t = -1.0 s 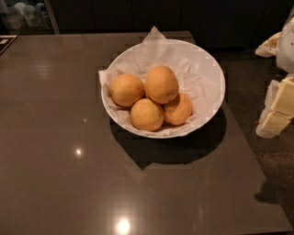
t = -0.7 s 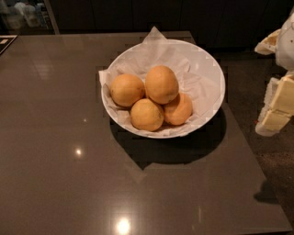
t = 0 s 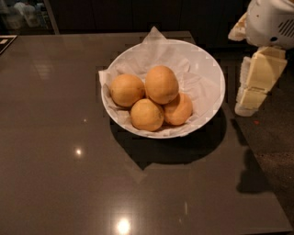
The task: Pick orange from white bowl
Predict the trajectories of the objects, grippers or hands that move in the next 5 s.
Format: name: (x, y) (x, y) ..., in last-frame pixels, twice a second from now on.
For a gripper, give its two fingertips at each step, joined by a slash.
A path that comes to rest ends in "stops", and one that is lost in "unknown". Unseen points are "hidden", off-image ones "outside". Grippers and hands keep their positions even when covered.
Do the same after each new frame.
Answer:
orange: (162, 84) (162, 84) (162, 84) (162, 84) (162, 84) (162, 84) (162, 84) (162, 84) (162, 84) (162, 84) (166, 80)
white robot gripper with cream fingers: (243, 112)/(230, 37) (233, 106)/(218, 32) (217, 99)/(200, 26) (198, 93)/(180, 26) (187, 93)/(169, 33) (181, 95)/(165, 44) (175, 96)/(162, 55) (171, 98)/(160, 64) (169, 100)/(160, 70) (169, 100)/(161, 71) (173, 97)/(166, 66)

